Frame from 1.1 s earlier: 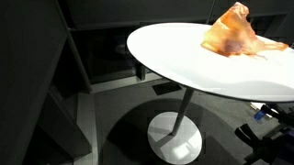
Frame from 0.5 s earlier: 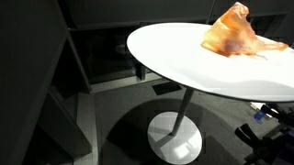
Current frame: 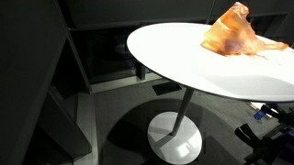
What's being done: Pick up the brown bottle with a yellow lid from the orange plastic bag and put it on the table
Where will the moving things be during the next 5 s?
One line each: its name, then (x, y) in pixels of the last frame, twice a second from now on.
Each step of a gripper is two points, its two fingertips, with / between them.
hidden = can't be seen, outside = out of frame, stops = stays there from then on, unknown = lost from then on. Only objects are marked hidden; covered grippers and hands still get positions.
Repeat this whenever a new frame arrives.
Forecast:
black robot gripper: outside outside outside outside (249, 22)/(276, 15) (244, 23)/(269, 18) (236, 25)/(259, 24) (228, 27)/(248, 29) (230, 27)/(241, 30) (233, 22)/(244, 24) (242, 10)/(253, 12)

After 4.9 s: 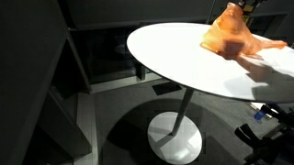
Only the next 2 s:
brown bottle with yellow lid: (243, 20) (261, 21) (279, 21) (279, 32) (277, 41)
black robot gripper: (239, 10)/(250, 12) (259, 10)/(269, 13) (279, 10)/(289, 13) (277, 22)/(289, 25) (274, 32)/(287, 35)

